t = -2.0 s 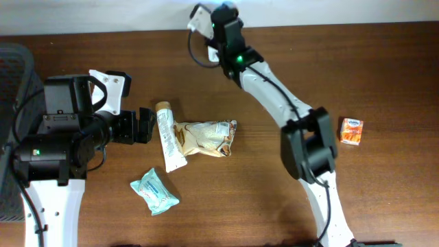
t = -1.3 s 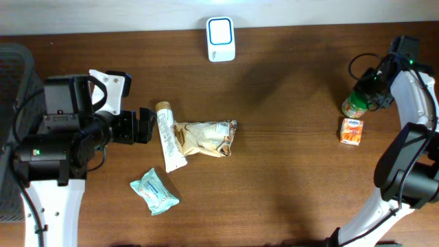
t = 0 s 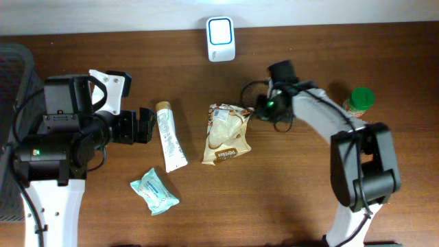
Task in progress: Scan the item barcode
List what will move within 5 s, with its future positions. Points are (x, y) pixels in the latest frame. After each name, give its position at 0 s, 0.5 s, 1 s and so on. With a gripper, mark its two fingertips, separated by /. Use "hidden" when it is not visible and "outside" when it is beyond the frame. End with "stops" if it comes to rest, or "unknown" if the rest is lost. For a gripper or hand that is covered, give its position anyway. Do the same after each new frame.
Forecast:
beige food pouch: (227, 134) (226, 135) (221, 140) (220, 141) (226, 141) (241, 135) (252, 125) (254, 114) (252, 112) (240, 77) (240, 79)
robot's left gripper: (116, 112)/(155, 116) (126, 104)/(152, 108) (212, 129)/(212, 129) (213, 127)/(213, 127) (197, 132)/(205, 130) (215, 126)/(215, 126) (196, 130)/(196, 130) (128, 97)/(159, 87) stops
robot's right gripper: (257, 116)/(258, 116) (233, 116)/(253, 122) (224, 121)/(233, 124) (217, 119)/(223, 122) (237, 123)/(237, 123) (231, 124)/(237, 126) (240, 125)/(240, 125) (247, 90)/(247, 90) (245, 87)/(245, 88) (226, 61)/(226, 61) (234, 69)/(234, 69)

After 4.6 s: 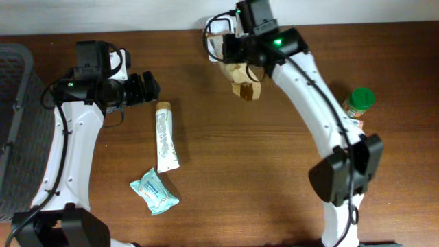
beige food pouch: (237, 69) (241, 79) (247, 82) (259, 99) (270, 115) (271, 131) (229, 140) (223, 139) (224, 137) (228, 131) (232, 134)
white tube with gold cap: (166, 137) (166, 137) (166, 137) (166, 137) (166, 137) (166, 137) (166, 137) (166, 137) (168, 137) (175, 136) (175, 136)
robot's left gripper: (127, 97)/(158, 88) (127, 97)/(158, 88) (127, 97)/(158, 88) (127, 96)/(158, 87) (176, 107)/(193, 105) (166, 107)/(196, 104) (132, 109)/(162, 101) (157, 116)/(186, 112) (151, 116)/(180, 110) (205, 108)/(205, 108) (226, 113)/(226, 113)
robot's right gripper: (228, 47)/(228, 47) (235, 69)/(238, 69) (251, 75)/(270, 76) (263, 101)/(283, 105) (246, 123)/(247, 123) (253, 124)/(255, 123) (224, 133)/(235, 131) (231, 138)/(238, 136) (250, 159)/(258, 157) (247, 120)/(254, 122) (238, 127)/(249, 130)

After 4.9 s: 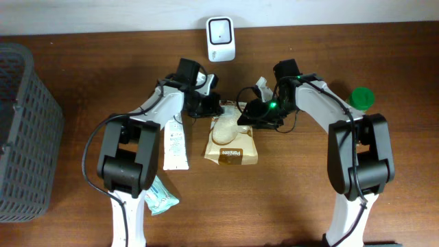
beige food pouch: (231, 133) (235, 135) (239, 134) (232, 134) (242, 135) (253, 111) (248, 87) (243, 64) (239, 49) (275, 81) (311, 112)
robot's left gripper: (221, 111)/(221, 111) (226, 115)/(226, 115) (224, 122)/(224, 122) (224, 121)/(224, 121) (209, 120)/(209, 120) (134, 79)/(165, 70) stops
robot's right gripper: (239, 123)/(251, 126) (261, 128)/(263, 129) (257, 112)/(268, 117) (219, 129)/(230, 134) (239, 138)/(239, 138) (244, 107)/(244, 107) (228, 107)/(228, 107) (237, 25)/(238, 25) (235, 44)/(235, 44) (291, 89)/(291, 89) (327, 114)/(355, 128)

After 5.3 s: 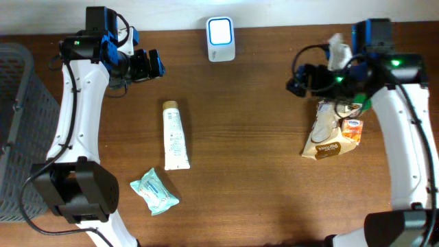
white tube with gold cap: (175, 136) (175, 136) (182, 135) (221, 116) (259, 89) hidden (230, 45) (265, 84) (300, 123) stops
robot's left gripper: (133, 79)/(164, 70) (126, 87)/(159, 78) (120, 90)/(152, 81) (121, 96)/(153, 87) (121, 97)/(154, 88) (121, 97)/(154, 88) (121, 97)/(154, 88) (121, 97)/(154, 88) (121, 97)/(154, 88) (114, 95)/(146, 84) (99, 97)/(131, 85)
robot's right gripper: (289, 86)/(318, 92) (171, 136)/(182, 134) (168, 146)/(169, 146) (226, 98)/(226, 98) (237, 49)/(238, 49) (240, 31)/(240, 31) (232, 43)/(232, 43) (310, 75)/(310, 75) (303, 124)/(319, 127) (166, 187)/(180, 178) (157, 196)/(157, 196)

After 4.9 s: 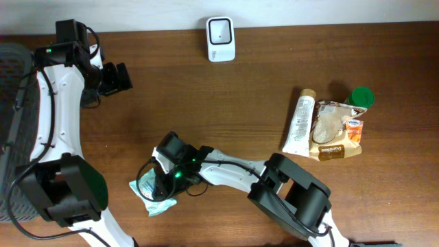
teal wipes packet: (153, 192) hidden hidden (226, 145) (223, 147) (220, 149) (223, 146) (226, 143) hidden (229, 136) (228, 137)
robot's left gripper: (99, 97)/(131, 85) (99, 97)/(130, 85) (98, 96)/(130, 84) (113, 102)/(133, 94) (211, 138)/(211, 138) (208, 137)/(208, 137) (211, 153)/(211, 153) (155, 124)/(174, 114) (126, 127)/(154, 113) (148, 116)/(153, 113) (155, 112)/(156, 111)
robot's right gripper: (155, 198)/(161, 195) (214, 149)/(214, 149) (204, 177)/(212, 174) (246, 135)/(254, 136) (237, 144)/(241, 145) (234, 143)/(239, 144) (222, 146)/(230, 147) (238, 120)/(239, 119) (219, 147)/(230, 132) (242, 128)/(244, 127) (214, 137)/(219, 135)

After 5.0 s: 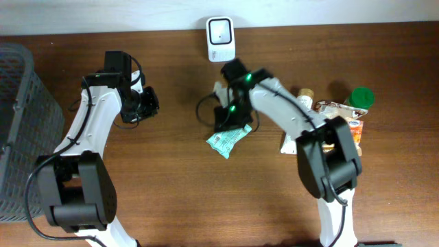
teal wipes packet: (228, 137) (228, 136) (227, 140) (229, 139) (230, 139) (227, 140) (238, 111) (250, 81) (232, 32) (252, 35) (278, 38)
robot's left gripper: (155, 112)/(156, 112) (170, 113)/(172, 112) (168, 114)/(168, 114) (221, 143)/(221, 143) (223, 143)/(223, 143) (222, 150)/(222, 150) (134, 110)/(160, 95) (120, 114)/(147, 98) stops
robot's right gripper: (215, 131)/(221, 130) (245, 115)/(253, 114) (248, 107)/(256, 106) (263, 133)/(272, 135) (243, 136)/(253, 139) (230, 139)/(234, 140) (239, 111)/(239, 111) (256, 41)/(257, 41) (229, 24)/(229, 23) (230, 16)/(230, 16) (286, 39)/(287, 39)

